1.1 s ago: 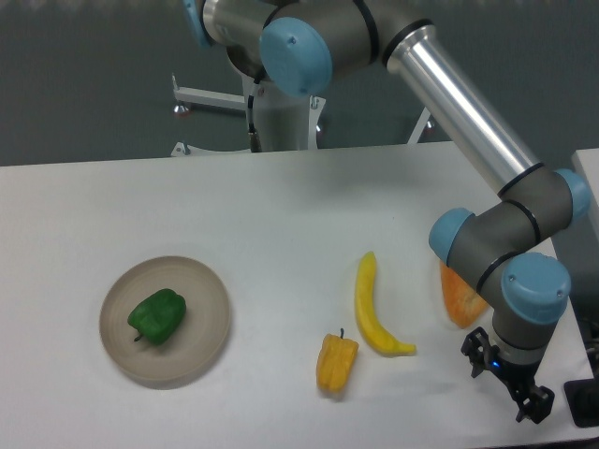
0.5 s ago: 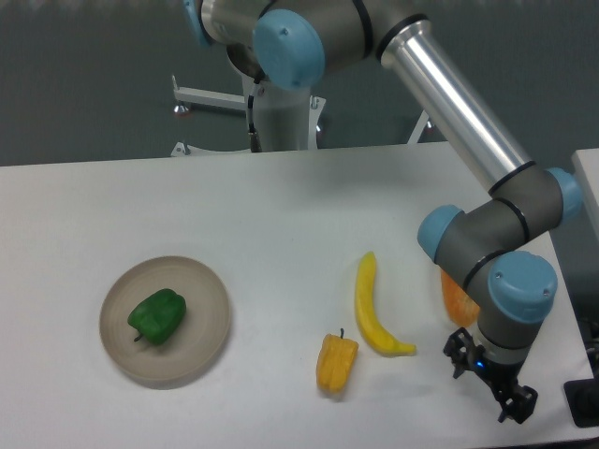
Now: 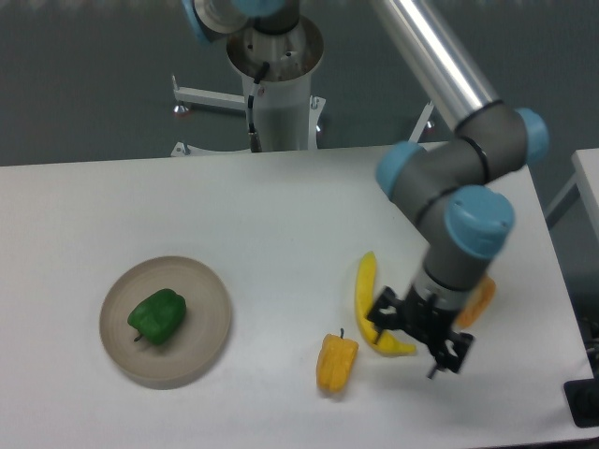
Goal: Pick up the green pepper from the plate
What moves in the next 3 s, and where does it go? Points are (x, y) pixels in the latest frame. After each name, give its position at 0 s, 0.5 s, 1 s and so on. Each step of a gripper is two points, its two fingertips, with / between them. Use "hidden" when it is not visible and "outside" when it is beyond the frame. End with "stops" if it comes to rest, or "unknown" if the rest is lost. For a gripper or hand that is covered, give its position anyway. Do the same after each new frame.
green pepper: (157, 316) (157, 316) (157, 316) (157, 316) (168, 317) (188, 318) (208, 319)
gripper: (447, 376)/(397, 344) (286, 322)/(237, 297) (197, 307)/(154, 280) (185, 315)/(144, 287) (177, 323)/(140, 296) (164, 320)/(151, 311) (223, 319)/(210, 309)

